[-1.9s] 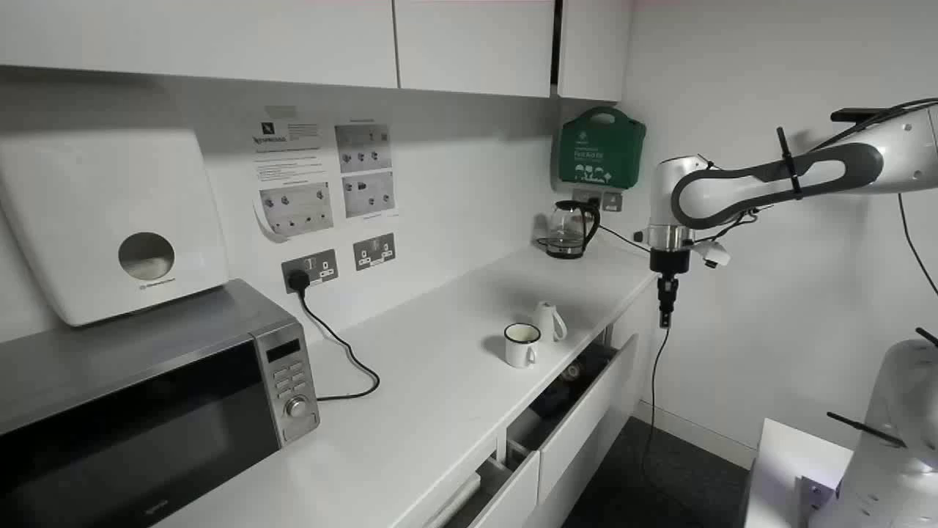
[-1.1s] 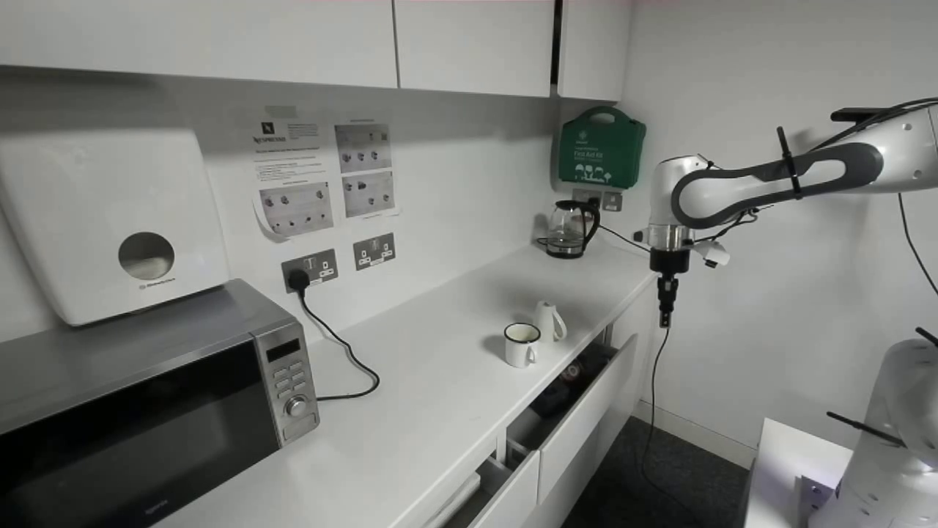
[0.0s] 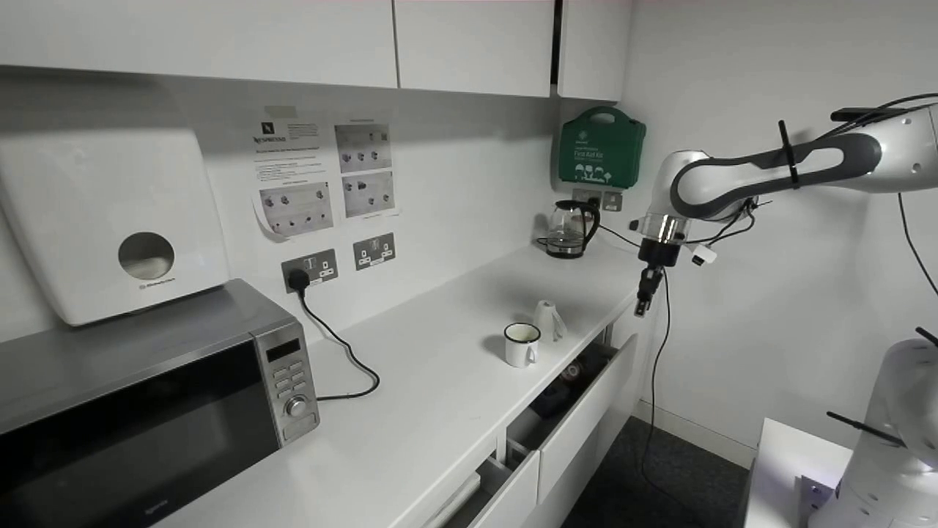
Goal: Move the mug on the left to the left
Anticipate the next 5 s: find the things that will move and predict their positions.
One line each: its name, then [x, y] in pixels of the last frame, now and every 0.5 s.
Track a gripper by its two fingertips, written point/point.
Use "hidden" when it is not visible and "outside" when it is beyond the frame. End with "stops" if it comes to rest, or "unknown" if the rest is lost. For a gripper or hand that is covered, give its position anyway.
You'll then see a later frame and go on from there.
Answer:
gripper: [643, 309]/[638, 317] [624, 299]/[611, 302] [590, 287]/[567, 286] [576, 301]/[545, 298] [568, 319]/[532, 310] [566, 319]/[529, 307] [568, 319]/[531, 307] [562, 312]/[527, 300] [553, 303]/[519, 290] [558, 312]/[524, 302] [561, 321]/[527, 313]

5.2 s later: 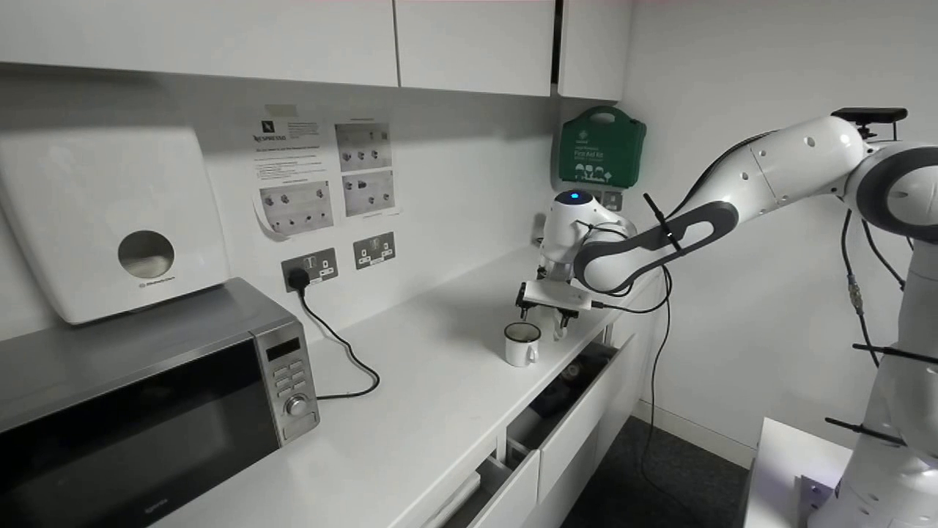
white enamel mug with dark rim: [522, 345] [522, 345] [522, 345] [522, 345] [522, 345] [519, 344] [514, 343] [505, 338] [491, 330] [479, 329] [473, 332]
gripper: [559, 326]/[525, 319] [558, 332]/[524, 327] [557, 335]/[523, 331] [557, 341]/[523, 337] [552, 344]/[530, 341] [541, 346]/[538, 346] [539, 347]/[536, 347] [523, 337]/[520, 337] [510, 326]/[507, 326] [497, 325]/[494, 325] [489, 324]/[486, 325]

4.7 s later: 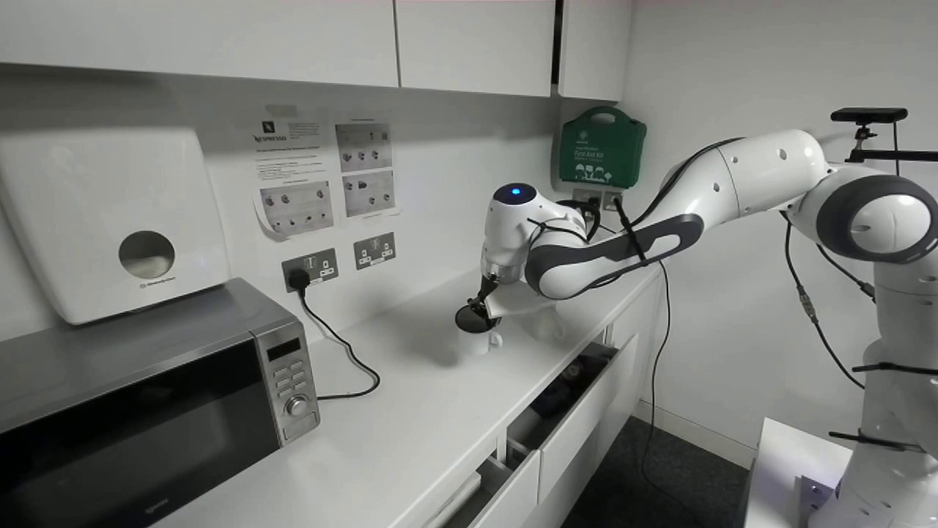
white enamel mug with dark rim: [475, 330] [472, 334] [477, 345] [475, 351] [472, 356] [466, 353] [464, 352] [463, 360] [462, 367] stops
gripper: [492, 324]/[490, 325] [487, 325]/[484, 326] [487, 333]/[485, 335] [490, 339]/[488, 340] [482, 344]/[480, 346] [475, 344]/[473, 345] [473, 341]/[471, 342] [472, 349]/[471, 350] [471, 357]/[469, 358] stops

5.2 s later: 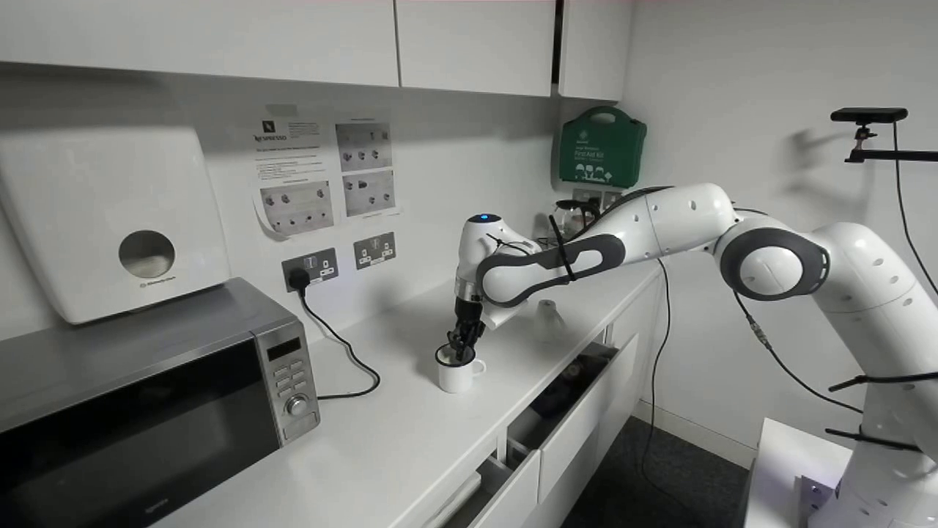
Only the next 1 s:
gripper: [469, 354]/[460, 361] [475, 344]/[454, 357] [474, 314]/[450, 322]

